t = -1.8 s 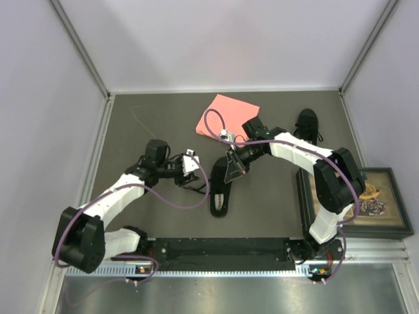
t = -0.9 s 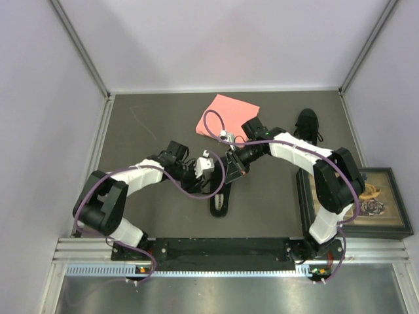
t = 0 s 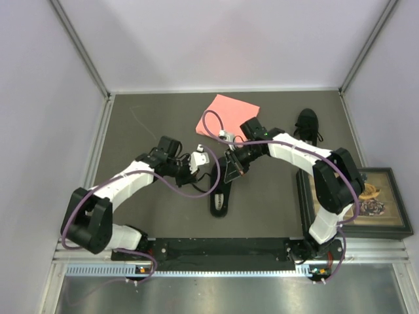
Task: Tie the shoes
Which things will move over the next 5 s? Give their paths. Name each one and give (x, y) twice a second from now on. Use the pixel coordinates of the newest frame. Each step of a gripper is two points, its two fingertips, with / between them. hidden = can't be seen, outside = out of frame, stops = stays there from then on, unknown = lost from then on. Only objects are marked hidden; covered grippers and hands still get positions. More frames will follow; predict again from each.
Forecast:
black shoelace: (210, 183) (211, 184) (217, 184) (227, 185) (229, 186) (228, 187) (227, 188) stops
robot's left gripper: (197, 181)/(197, 181) (193, 187)/(193, 187) (212, 205)/(212, 205) (246, 198)/(246, 198) (243, 190)/(247, 201) (194, 170)/(200, 176) (200, 183)/(204, 190) (203, 180)/(204, 185) (197, 183)/(199, 188) (193, 185)/(196, 192) (198, 183)/(200, 189)
robot's right gripper: (225, 181)/(225, 181) (226, 177)/(226, 177) (225, 176)/(225, 176) (224, 176)/(224, 176) (222, 174)/(222, 174) (216, 183)/(216, 183) (216, 183)/(216, 183) (211, 182)/(211, 182) (206, 186)/(206, 186) (204, 182)/(206, 180) (231, 186)/(233, 183)

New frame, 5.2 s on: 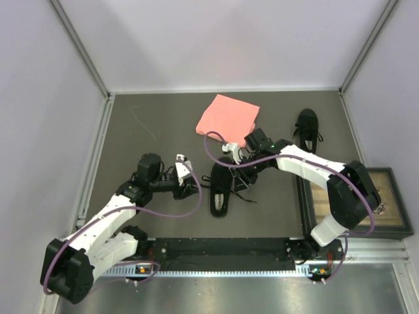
robot's left gripper: (198, 183)/(200, 190) (197, 181)/(201, 188) (196, 180)/(200, 187) (198, 180)/(202, 190) (208, 178)/(213, 193) (218, 179)/(223, 192) (219, 179)/(224, 190) (212, 178)/(220, 190) (210, 177)/(219, 189) (212, 178)/(221, 188) (216, 180)/(219, 184)
robot's right gripper: (234, 191)/(236, 188) (229, 193)/(231, 189) (230, 192)/(230, 192) (228, 189)/(228, 189) (223, 186)/(223, 186) (221, 183)/(221, 183) (217, 181)/(217, 181) stops

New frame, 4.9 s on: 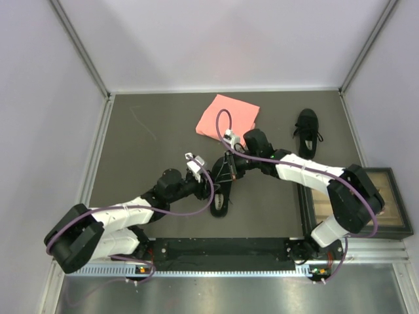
robot's left gripper: (214, 179)/(220, 185) (218, 183)/(218, 183) (218, 184)/(218, 184) (218, 184)/(218, 184) (218, 184)/(218, 184) (217, 184)/(217, 185) (200, 174)/(207, 185) (211, 180)/(215, 189) (217, 178)/(221, 188) (217, 180)/(217, 181) (217, 182)/(217, 182)
robot's right gripper: (216, 180)/(216, 180) (216, 179)/(216, 179) (218, 171)/(221, 170) (215, 181)/(218, 179) (212, 179)/(216, 179) (214, 181)/(214, 181) (216, 183)/(216, 183) (220, 181)/(220, 181) stops

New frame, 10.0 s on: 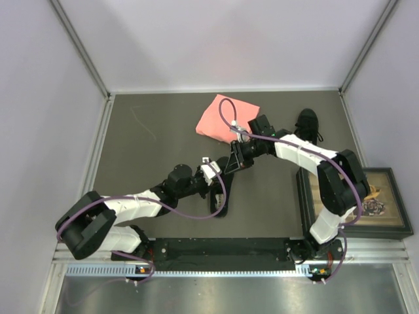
robot's left gripper: (220, 181)/(220, 181) (221, 181)/(221, 181) (221, 181)/(221, 181) (221, 181)/(221, 181) (213, 178)/(219, 189) (201, 178)/(203, 193) (211, 170)/(209, 186) (216, 172)/(214, 183) (213, 180)/(213, 180) (207, 184)/(207, 184) (205, 183)/(205, 183)
robot's right gripper: (225, 173)/(227, 172) (223, 175)/(225, 176) (221, 177)/(223, 177) (220, 178)/(222, 178) (222, 180)/(222, 180) (224, 181)/(224, 181) (224, 181)/(224, 181) (223, 182)/(223, 182) (225, 181)/(225, 181) (234, 183)/(234, 183) (239, 184)/(239, 184)

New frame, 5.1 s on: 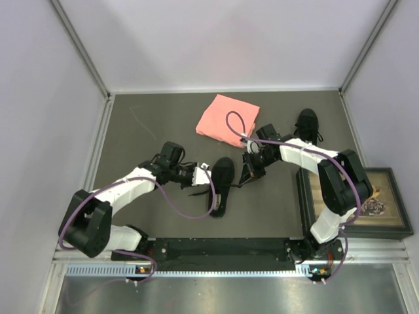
robot's left gripper: (205, 182)/(205, 182) (205, 181)/(205, 184) (202, 174)/(202, 182) (207, 185)/(207, 191) (208, 185)/(207, 192) (208, 186)/(207, 192) (209, 185)/(208, 192) (206, 181)/(206, 189) (211, 181)/(211, 188) (212, 186)/(212, 186) (202, 188)/(202, 188)
robot's right gripper: (240, 184)/(240, 184) (240, 184)/(240, 184) (237, 186)/(237, 186) (236, 189)/(237, 189) (232, 177)/(234, 175) (228, 185)/(230, 182) (227, 186)/(228, 184) stops

